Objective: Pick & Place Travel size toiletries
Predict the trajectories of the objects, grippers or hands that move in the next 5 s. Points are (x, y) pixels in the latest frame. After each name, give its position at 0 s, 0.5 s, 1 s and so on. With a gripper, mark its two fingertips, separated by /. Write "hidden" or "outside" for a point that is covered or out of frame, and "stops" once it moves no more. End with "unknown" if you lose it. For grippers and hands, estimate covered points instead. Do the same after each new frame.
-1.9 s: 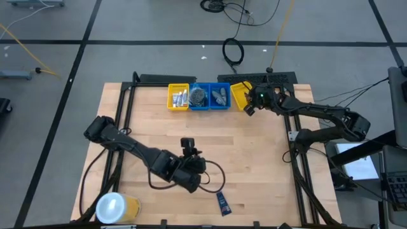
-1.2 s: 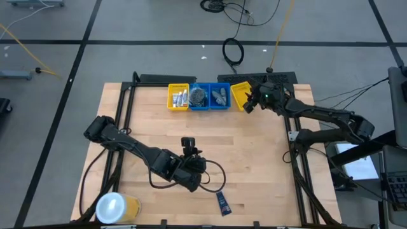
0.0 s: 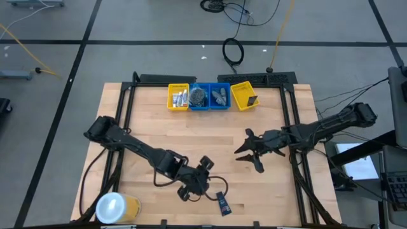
dark blue toiletry tube: (224, 204) (224, 204) (224, 204) (224, 205) (225, 206) (224, 206) (227, 195) (226, 174) (221, 152) (220, 150) (220, 148)
robot's left gripper: (210, 179)/(206, 185) (218, 190)/(212, 194) (222, 197)/(217, 201) (221, 195)/(215, 199) (222, 195)/(216, 199) (220, 198)/(216, 200) (221, 190)/(217, 193) (222, 168)/(220, 172) (214, 149)/(212, 153) stops
robot's right gripper: (236, 159)/(235, 153) (235, 158)/(234, 152) (235, 158)/(234, 152) (235, 158)/(234, 152) (235, 158)/(234, 152) (235, 158)/(234, 152) (235, 158)/(234, 152) (235, 158)/(234, 153) (234, 157)/(234, 151) (232, 150)/(232, 145) (231, 150)/(231, 145)

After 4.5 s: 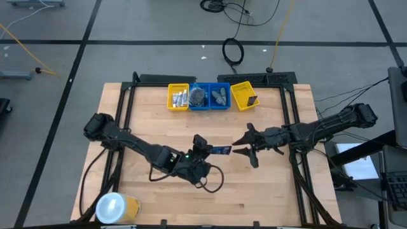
dark blue toiletry tube: (220, 150) (220, 148) (221, 145) (222, 136) (227, 119) (237, 104) (244, 97) (244, 94) (244, 97) stops
robot's left gripper: (212, 148)/(211, 152) (214, 146)/(213, 150) (214, 141)/(213, 146) (204, 129)/(203, 138) (181, 120)/(183, 130) (166, 121)/(169, 130) (159, 123)/(162, 132) (159, 128)/(162, 135) stops
robot's right gripper: (232, 150)/(232, 145) (231, 150)/(231, 145) (231, 147)/(231, 147) (232, 141)/(232, 141) (235, 122)/(235, 122) (244, 108)/(244, 108) (251, 101)/(251, 101) (250, 99)/(250, 99) (250, 98)/(251, 97) (241, 101)/(245, 98) (227, 119)/(229, 116)

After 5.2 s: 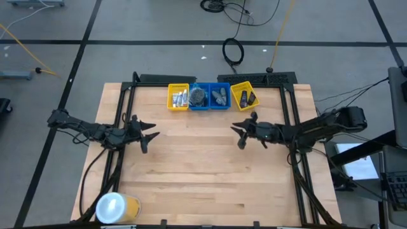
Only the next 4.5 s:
robot's left gripper: (157, 126)/(160, 133) (156, 123)/(159, 130) (152, 119)/(155, 126) stops
robot's right gripper: (231, 125)/(232, 123) (245, 123)/(245, 122) (252, 121)/(252, 121) (253, 129)/(253, 129) (253, 140)/(253, 140) stops

